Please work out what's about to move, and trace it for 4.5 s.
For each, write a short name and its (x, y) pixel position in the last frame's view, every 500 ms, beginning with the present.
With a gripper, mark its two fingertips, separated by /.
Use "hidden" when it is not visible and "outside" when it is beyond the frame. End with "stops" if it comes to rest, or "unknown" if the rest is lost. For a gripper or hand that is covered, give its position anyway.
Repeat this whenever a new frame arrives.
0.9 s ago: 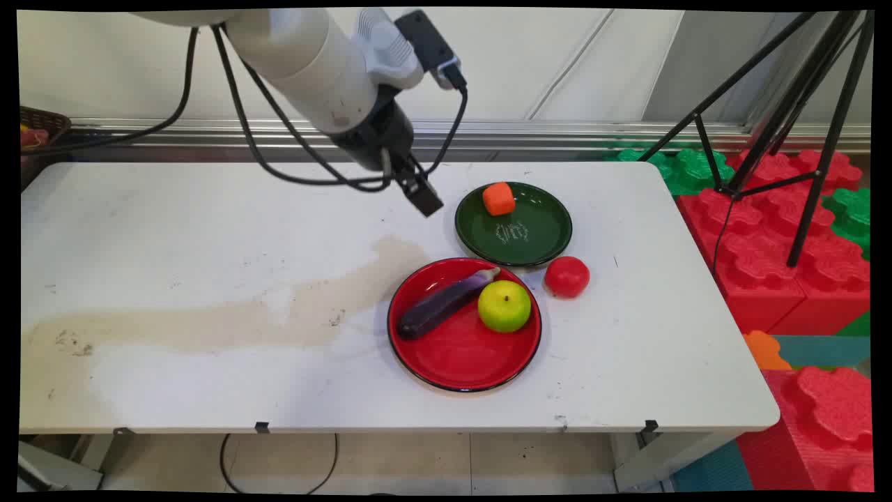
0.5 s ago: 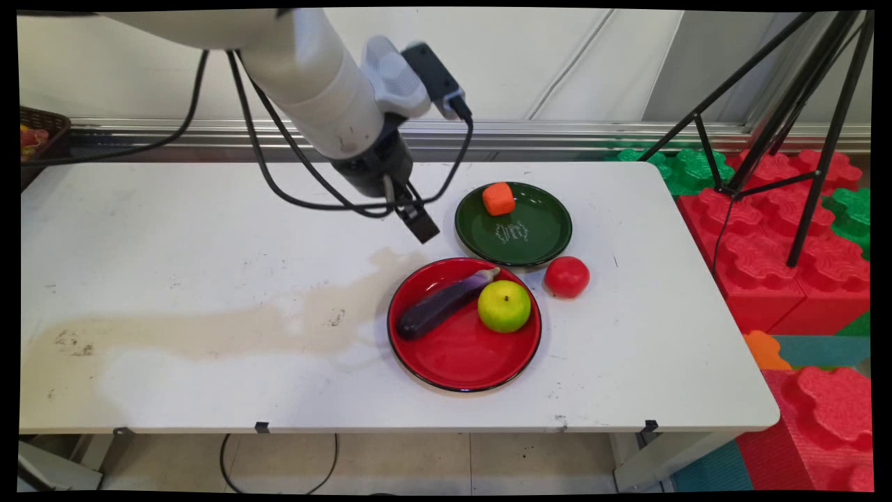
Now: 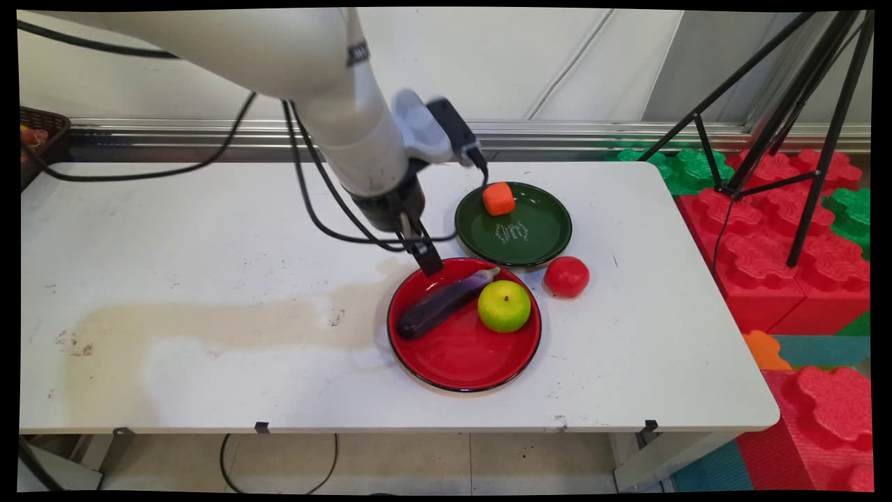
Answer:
purple eggplant: (445, 304) (445, 304) (445, 304) (444, 303) (442, 290) (405, 265) (367, 239) (325, 247) (312, 265) (318, 276)
black robot gripper: (435, 272)/(421, 238) (445, 307)/(430, 270) (454, 325)/(438, 286) (450, 314)/(440, 295) (447, 303)/(438, 283) (408, 276)/(400, 258) (369, 250)/(363, 232) (326, 258)/(320, 239) (312, 276)/(306, 256) (318, 287)/(312, 268)

